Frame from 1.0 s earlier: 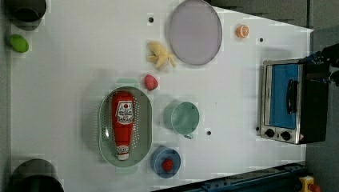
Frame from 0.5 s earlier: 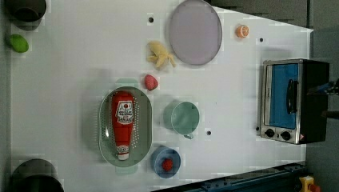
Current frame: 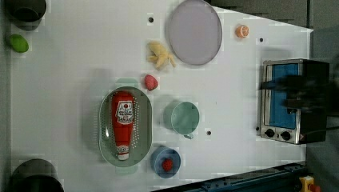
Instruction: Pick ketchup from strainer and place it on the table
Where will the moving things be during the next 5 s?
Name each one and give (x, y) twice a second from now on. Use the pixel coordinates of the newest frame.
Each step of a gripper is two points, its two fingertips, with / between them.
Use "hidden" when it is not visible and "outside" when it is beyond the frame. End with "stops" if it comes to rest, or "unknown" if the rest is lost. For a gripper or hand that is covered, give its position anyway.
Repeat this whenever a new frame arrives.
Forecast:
red ketchup bottle: (123, 123) (123, 123) (123, 123) (123, 123) (122, 123) (122, 126) (139, 129) (166, 119) (205, 96) (252, 77) (257, 90)
black two-finger gripper: (260, 86)/(282, 104) (165, 123)/(184, 128) (131, 129)/(149, 133) (118, 121)/(135, 123) (112, 114)/(130, 115) (112, 116)/(129, 117) (127, 118)/(143, 120) (153, 106)/(170, 107) (193, 83)/(210, 86) (244, 65)/(260, 71) (250, 79)/(264, 86)

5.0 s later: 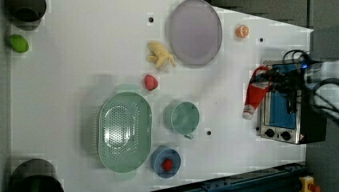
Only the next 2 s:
red ketchup bottle: (257, 91) (226, 98) (213, 102) stops
black two-finger gripper: (251, 80)/(265, 87) (221, 87)/(234, 95) (224, 87)/(239, 98) (270, 72)/(285, 87) (318, 51)/(329, 74)

